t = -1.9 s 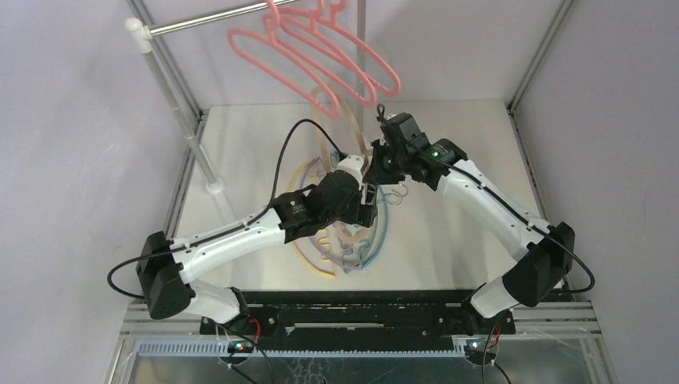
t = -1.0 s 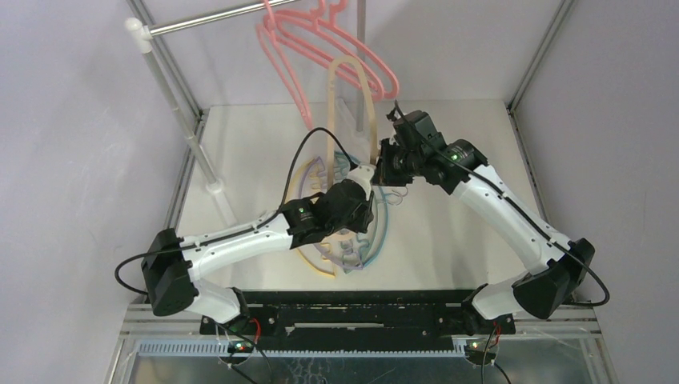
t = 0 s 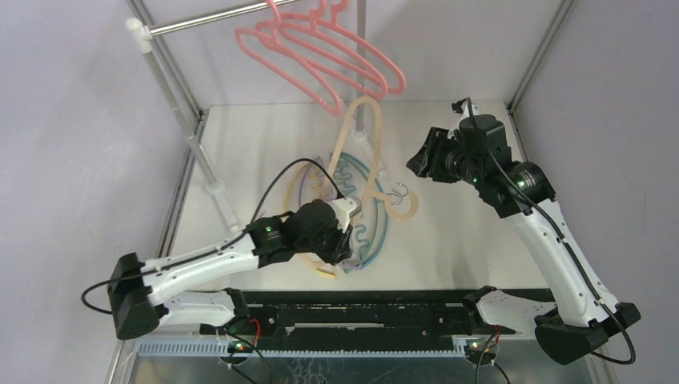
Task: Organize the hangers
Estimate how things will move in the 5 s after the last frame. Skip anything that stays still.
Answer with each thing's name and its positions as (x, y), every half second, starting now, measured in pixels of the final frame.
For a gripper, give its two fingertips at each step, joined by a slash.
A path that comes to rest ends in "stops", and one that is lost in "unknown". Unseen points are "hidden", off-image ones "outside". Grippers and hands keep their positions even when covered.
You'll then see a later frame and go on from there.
beige plastic hanger: (355, 178) (355, 162) (312, 148) (272, 138) (260, 115) (258, 91) (238, 69) (228, 52) (232, 43) (260, 40) (288, 38)
pink plastic hanger: (289, 62) (284, 59) (284, 59) (284, 61) (282, 62) (281, 62) (280, 63) (281, 62) (283, 60) (300, 55) (317, 50)
robot's left gripper: (347, 251)/(350, 253) (350, 239)/(352, 243) (331, 213)/(335, 216) (309, 207)/(313, 208) (302, 177)/(305, 177) (310, 162)/(312, 163) (293, 141)/(294, 141) (283, 102)/(283, 102) (283, 90)/(283, 90) (301, 87)/(301, 86) (331, 76)/(331, 74)
robot's right gripper: (408, 164)/(424, 166) (407, 164)/(422, 166) (406, 164)/(421, 166) (405, 163)/(420, 165) (412, 161)/(427, 162) (412, 160)/(427, 162) (411, 153)/(426, 155) (410, 152)/(426, 154) (412, 151)/(428, 153) (412, 149)/(427, 151) (417, 147)/(433, 149)

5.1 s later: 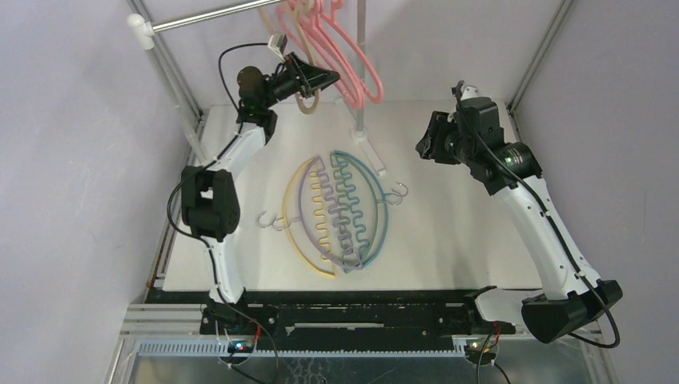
beige plastic hanger: (295, 37) (318, 40) (333, 41) (341, 44) (347, 48) stops
pink plastic hanger: (321, 49) (346, 44) stops
pink plastic hanger: (332, 49) (350, 43) stops
robot's left gripper: (339, 75)/(339, 74) (367, 73)/(367, 72) (368, 76)/(369, 72) (362, 78)/(366, 67) (310, 117)/(327, 110) (289, 188)/(310, 182) (284, 201)/(305, 196) (283, 211)/(304, 203) (278, 216)/(300, 208) (274, 221)/(295, 212) (270, 222)/(292, 213)
robot's right gripper: (419, 146)/(435, 148) (424, 145)/(439, 147) (423, 145)/(442, 148) (422, 147)/(442, 150) (417, 160)/(439, 162) (379, 205)/(396, 203) (368, 217)/(380, 215) (354, 229)/(365, 224) (326, 248)/(335, 241) (329, 266)/(337, 258) (336, 264)/(337, 263)

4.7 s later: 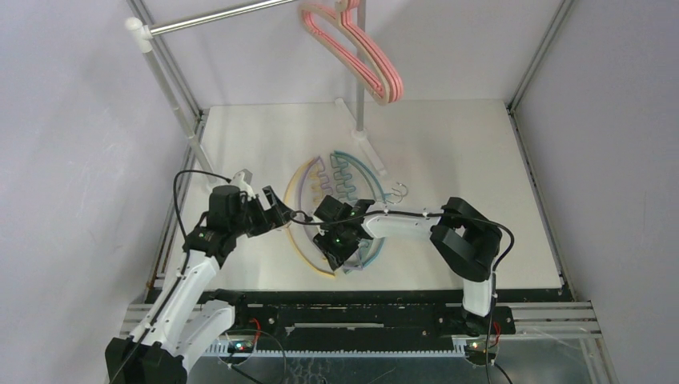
purple wavy hanger: (327, 215) (327, 215) (315, 178) (288, 143) (251, 110) (250, 84) (264, 65) (289, 57) (314, 56) (313, 56) (317, 51)
robot's left gripper: (272, 222)/(294, 213) (267, 221)/(290, 212) (261, 205)/(283, 197) (256, 204)/(279, 197) (259, 214)/(281, 206) (262, 212)/(284, 204) (263, 211)/(285, 203) (263, 213)/(285, 205) stops
robot's right gripper: (333, 269)/(340, 261) (337, 262)/(337, 262) (320, 207)/(320, 207) (286, 163)/(286, 163) (264, 141)/(264, 141) (266, 123)/(266, 123) (274, 91)/(274, 91) (292, 92)/(292, 92) (322, 79)/(327, 80) (336, 83)/(352, 84) (325, 132)/(355, 114)

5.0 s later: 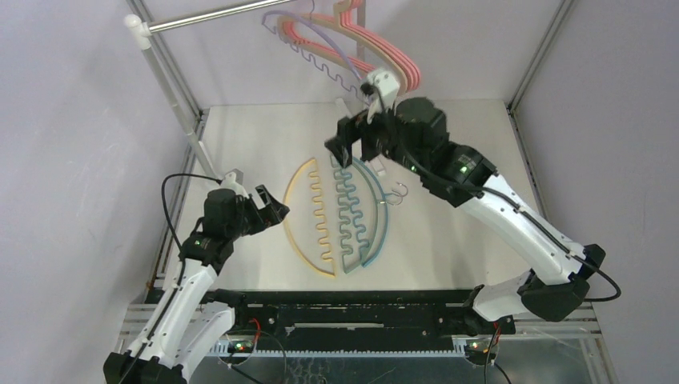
yellow wavy hanger: (307, 219) (307, 219) (307, 219) (305, 217) (304, 215) (301, 196) (290, 174) (267, 137) (252, 105) (253, 79) (265, 62)
robot's left gripper: (263, 218)/(287, 208) (245, 226)/(267, 210) (234, 227)/(256, 209) (235, 221)/(256, 205) (234, 220)/(255, 203) (229, 204)/(249, 188) (235, 210)/(253, 194) stops
robot's right gripper: (325, 144)/(354, 125) (306, 236)/(323, 215) (303, 270)/(314, 254) (307, 265)/(315, 254) (310, 257)/(310, 257) (304, 215)/(304, 215) (292, 203)/(292, 203) (266, 150)/(266, 150) (260, 137)/(260, 137) (261, 107)/(261, 107) (270, 82)/(270, 82)

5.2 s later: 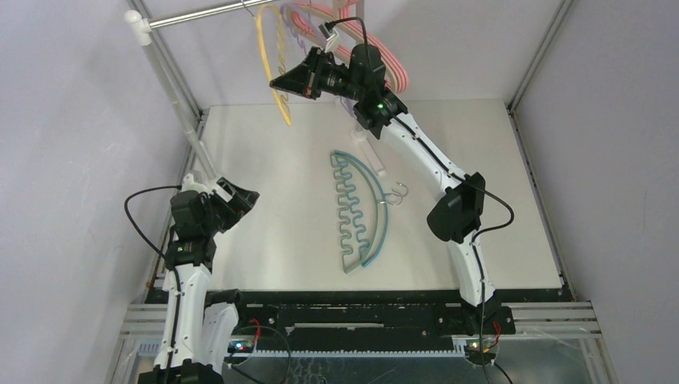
yellow wavy hanger: (273, 59) (280, 64) (275, 67) (277, 67) (283, 68) (285, 67) (287, 64) (289, 60) stops
green wavy hanger: (356, 210) (356, 210) (356, 210) (356, 210) (356, 210) (356, 210) (350, 205) (337, 197) (321, 178) (316, 175) (310, 177)
robot's left gripper: (238, 210)/(256, 193) (239, 211)/(257, 195) (239, 211)/(257, 195) (240, 216)/(259, 200) (240, 217)/(259, 201) (244, 218)/(263, 205) (282, 214)/(305, 209) (317, 205)/(342, 207) (328, 207)/(353, 211) (332, 208)/(357, 212) (326, 213)/(349, 216)
robot's right gripper: (274, 82)/(274, 82) (294, 80)/(304, 83) (312, 110)/(332, 103) (383, 216)/(412, 210) (374, 220)/(387, 218) (375, 213)/(377, 213) (373, 207)/(373, 207) (355, 195)/(355, 195) (347, 178)/(347, 178) (342, 177)/(342, 177) (337, 182)/(337, 182)

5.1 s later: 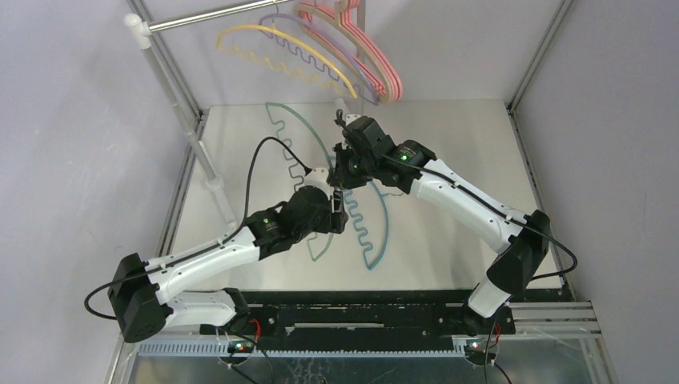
yellow wavy hanger: (287, 55) (287, 56) (288, 57) (290, 59) (290, 60) (290, 62) (289, 64) (288, 68) (286, 73) stops
green wavy hanger: (308, 177) (283, 185) (255, 182) (231, 122) (231, 85) (247, 70) (261, 67) (268, 67) (265, 70) stops
robot's left gripper: (327, 212)/(346, 215) (337, 218)/(338, 218) (299, 216)/(300, 216) (284, 141)/(285, 141) (292, 106)/(292, 106) (296, 81)/(297, 81) (297, 65)/(298, 64) (297, 78)/(308, 69) (283, 96)/(300, 88) (286, 100)/(303, 91) (290, 93)/(305, 86)
robot's right gripper: (334, 183)/(334, 183) (326, 186)/(326, 186) (350, 197)/(371, 189) (367, 188)/(389, 182) (373, 170)/(396, 165) (377, 167)/(400, 163) (380, 165)/(403, 162) (382, 176)/(405, 173) (377, 201)/(396, 198) (378, 206)/(396, 204) (382, 208)/(400, 206)

